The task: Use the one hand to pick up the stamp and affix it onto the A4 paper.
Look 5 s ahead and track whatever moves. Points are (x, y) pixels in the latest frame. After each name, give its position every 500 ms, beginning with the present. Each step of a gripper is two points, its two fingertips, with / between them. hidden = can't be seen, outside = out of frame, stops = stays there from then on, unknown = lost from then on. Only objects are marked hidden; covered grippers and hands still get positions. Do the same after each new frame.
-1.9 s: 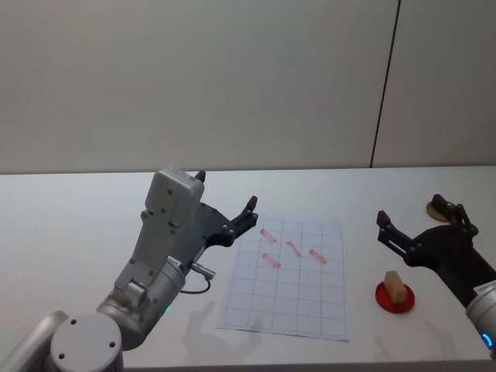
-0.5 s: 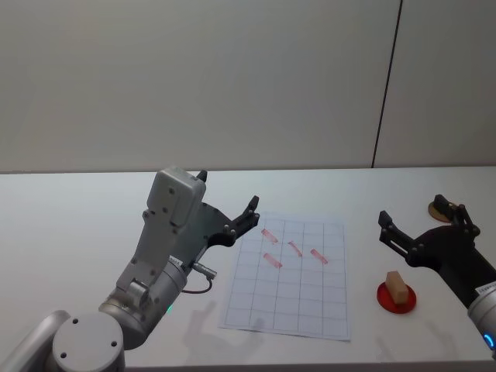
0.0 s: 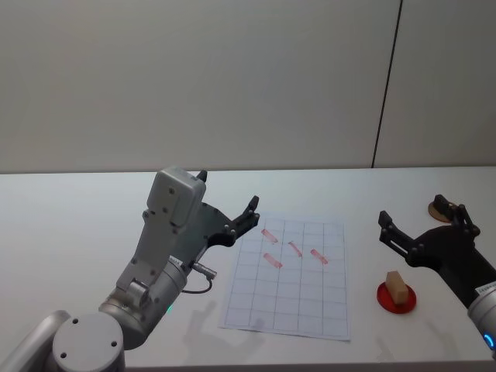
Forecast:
robot's right gripper: (375, 225)/(424, 209) (375, 225)/(424, 209) (375, 225)/(424, 209) (375, 228)/(425, 212) (374, 240)/(424, 225) (372, 247)/(420, 233) (376, 254)/(422, 242) (379, 266)/(423, 255) (375, 281)/(417, 269) (379, 288)/(410, 280) (388, 291)/(398, 288)

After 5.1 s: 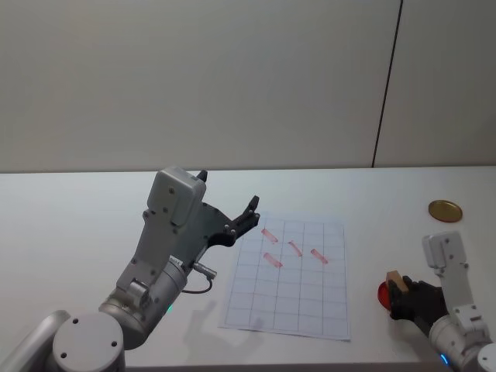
wooden block stamp: (397, 286) (402, 287) (405, 281) (392, 262) (362, 239) (336, 260) (310, 281) (297, 294) (294, 295) (294, 293) (295, 289)
robot's right gripper: (388, 291)/(398, 289) (394, 294)/(403, 291) (397, 293)/(406, 291) (388, 263)/(398, 260) (357, 248)/(367, 244) (316, 270)/(324, 265) (299, 294)/(307, 288) (291, 303)/(298, 297) (288, 306)/(296, 300) (289, 310)/(297, 304) (291, 303)/(298, 297)

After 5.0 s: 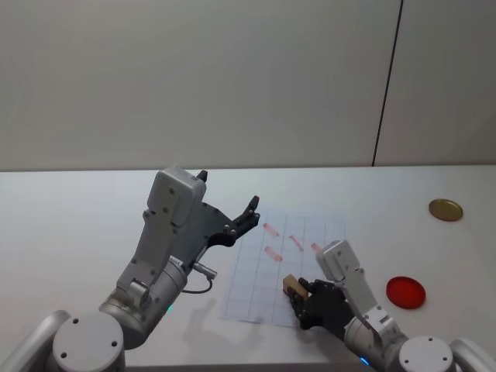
wooden block stamp: (295, 289) (300, 257) (323, 244) (361, 247) (391, 261) (398, 269) (398, 277) (402, 281) stops
robot's right gripper: (291, 301)/(299, 295) (291, 266)/(299, 260) (311, 250)/(319, 245) (353, 257)/(362, 252) (383, 268)/(393, 264) (389, 277)/(399, 273) (390, 286)/(399, 282) (393, 289)/(403, 286) (389, 293)/(411, 284) (381, 288)/(422, 271) (387, 272)/(430, 256)

